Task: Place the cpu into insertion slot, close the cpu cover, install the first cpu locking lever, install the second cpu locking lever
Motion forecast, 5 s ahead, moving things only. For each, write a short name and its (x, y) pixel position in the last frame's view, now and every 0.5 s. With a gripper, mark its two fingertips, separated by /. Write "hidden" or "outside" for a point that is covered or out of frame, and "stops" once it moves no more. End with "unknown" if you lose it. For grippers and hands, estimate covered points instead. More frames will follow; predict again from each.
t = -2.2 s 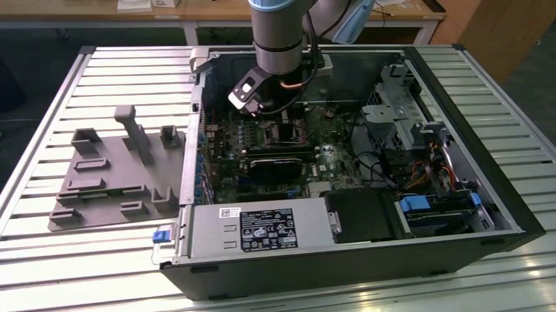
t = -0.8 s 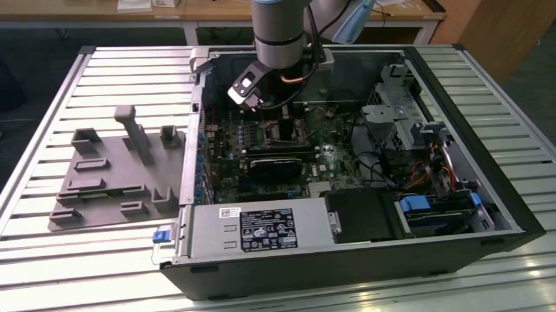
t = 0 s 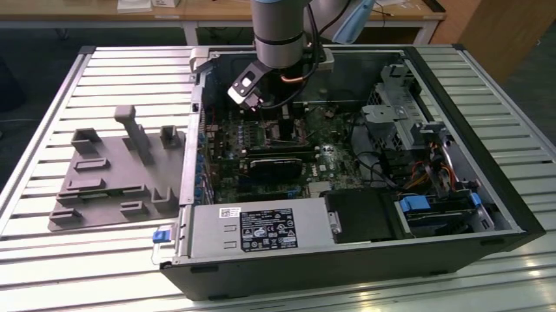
gripper: (285, 141)/(283, 124) (285, 139)/(283, 128) (284, 136)/(284, 131) (284, 133)/(284, 133) (285, 133)/(285, 133) (286, 133)/(286, 133) (286, 131)/(286, 131) (287, 127)/(287, 127) (288, 122)/(287, 122) (288, 117)/(288, 117) (289, 115)/(289, 115)

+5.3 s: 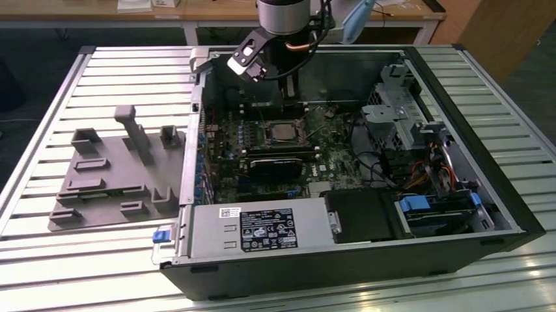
gripper: (289, 115)/(289, 115) (289, 114)/(289, 114) (289, 114)/(289, 114) (290, 114)/(290, 113) (294, 113)/(294, 113) (300, 113)/(300, 113) (307, 113)/(307, 113) (314, 113)/(314, 112) (321, 112)/(321, 112) (327, 112)/(327, 112) (331, 112)/(331, 112)

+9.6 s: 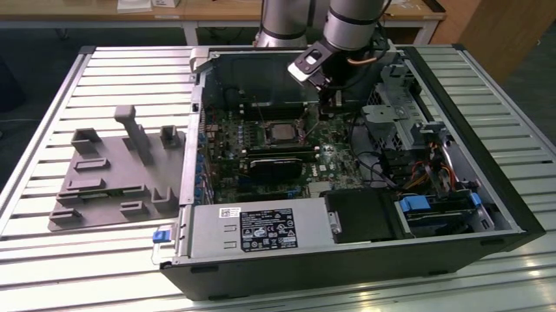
metal CPU socket cover: (311, 120) (309, 120) (308, 120) (308, 120) (305, 119) (302, 119) (300, 119) stops
gripper: (320, 122)/(320, 122) (316, 122)/(316, 122) (315, 122)/(315, 122) (314, 122)/(314, 122) (310, 123)/(310, 123) (306, 123)/(306, 123) (304, 123)/(304, 123) stops

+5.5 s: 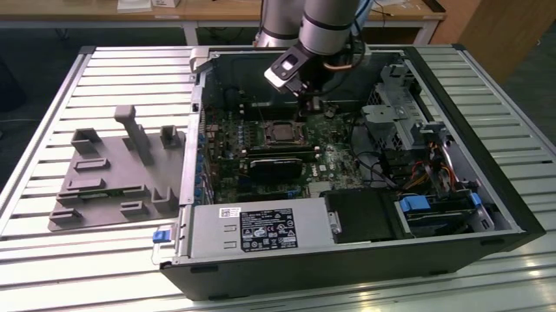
metal CPU socket cover: (295, 120) (294, 120) (294, 120) (292, 121) (291, 122) (289, 123) (286, 125) stops
gripper: (299, 124)/(299, 124) (298, 124)/(298, 124) (297, 125)/(297, 125) (295, 125)/(295, 125) (294, 126)/(294, 126) (293, 128)/(293, 128) (290, 129)/(290, 129) (286, 130)/(286, 130) stops

